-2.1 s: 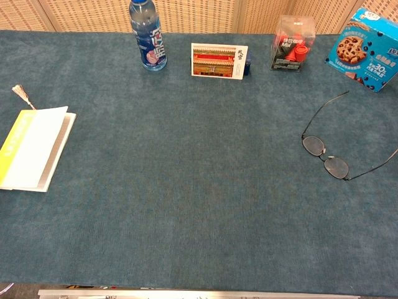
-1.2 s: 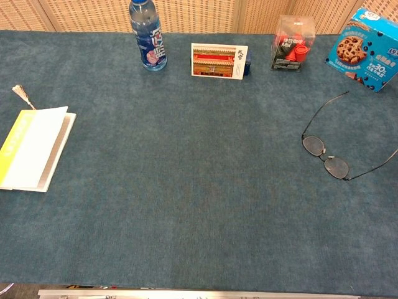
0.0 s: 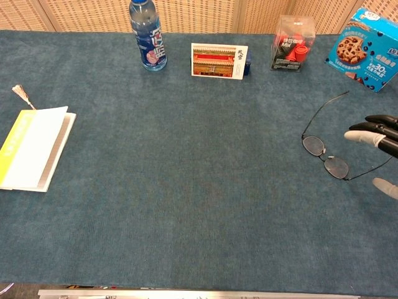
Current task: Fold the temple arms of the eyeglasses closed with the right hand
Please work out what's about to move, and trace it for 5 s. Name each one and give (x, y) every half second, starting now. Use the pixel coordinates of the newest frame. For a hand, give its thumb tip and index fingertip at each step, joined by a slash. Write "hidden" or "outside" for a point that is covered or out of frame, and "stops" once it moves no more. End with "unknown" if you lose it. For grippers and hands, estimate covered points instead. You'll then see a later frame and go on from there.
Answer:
right robot hand: (374, 181)/(345, 135) (371, 187)/(338, 152) (363, 196)/(330, 163) (350, 203)/(318, 174) (349, 201)/(326, 187) (353, 197)/(340, 195) (362, 194)/(350, 194) (373, 190)/(362, 189) (385, 184)/(373, 182) (388, 176)/(377, 175) (384, 180)/(373, 180)

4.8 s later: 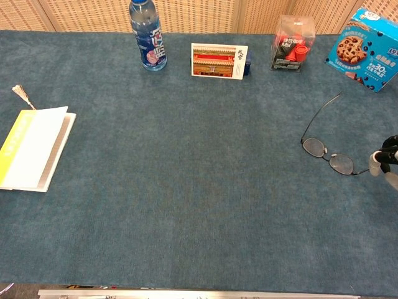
right robot hand: (386, 175)/(375, 174) (382, 187)/(370, 186) (371, 191)/(361, 191) (361, 193)/(351, 194) (368, 190)/(358, 191) (376, 182)/(366, 183) (385, 172)/(375, 174) (373, 185)/(363, 186) (369, 169)/(357, 162) outside outside

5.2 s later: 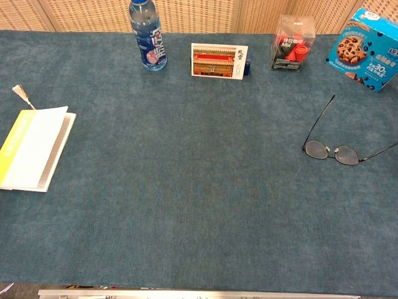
right robot hand: outside outside outside outside outside outside outside outside (392, 111)/(378, 88) (376, 114)/(360, 93) (368, 118)/(353, 98)

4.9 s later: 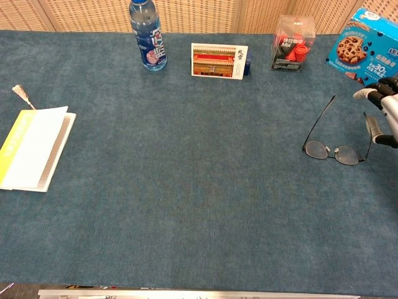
right robot hand: (369, 117)/(354, 97) (364, 122)/(349, 102) (369, 116)/(353, 94) (366, 122)/(349, 100) (363, 128)/(346, 107) (360, 133)/(344, 113) (358, 135)/(342, 115) (355, 140)/(341, 116) (354, 146)/(343, 116) (352, 133)/(341, 103) (346, 136)/(333, 107)

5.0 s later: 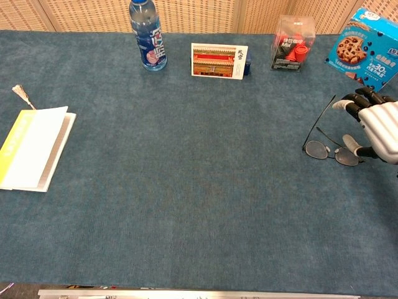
right robot hand: (346, 136)/(333, 107) (347, 143)/(334, 115) (348, 147)/(335, 119) (349, 147)/(335, 120) (358, 130)/(345, 98) (359, 116)/(348, 79) (321, 123)/(299, 100) (313, 125)/(292, 103) (320, 126)/(300, 105) (332, 133)/(312, 112) (342, 140)/(321, 120)

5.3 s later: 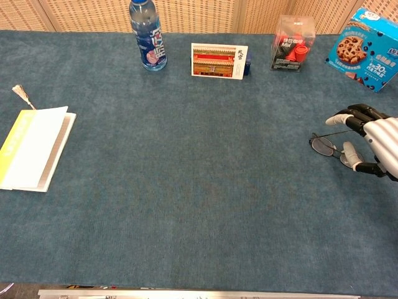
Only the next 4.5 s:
thin black-framed eyeglasses: (340, 148) (340, 149) (342, 151) (344, 153) stops
right robot hand: (347, 143)/(326, 123) (351, 147)/(331, 128) (353, 156)/(333, 137) (355, 165)/(335, 147) (356, 167)/(336, 150) (356, 166)/(336, 148) (356, 171)/(337, 154) (356, 172)/(336, 154) (378, 136)/(354, 110) outside

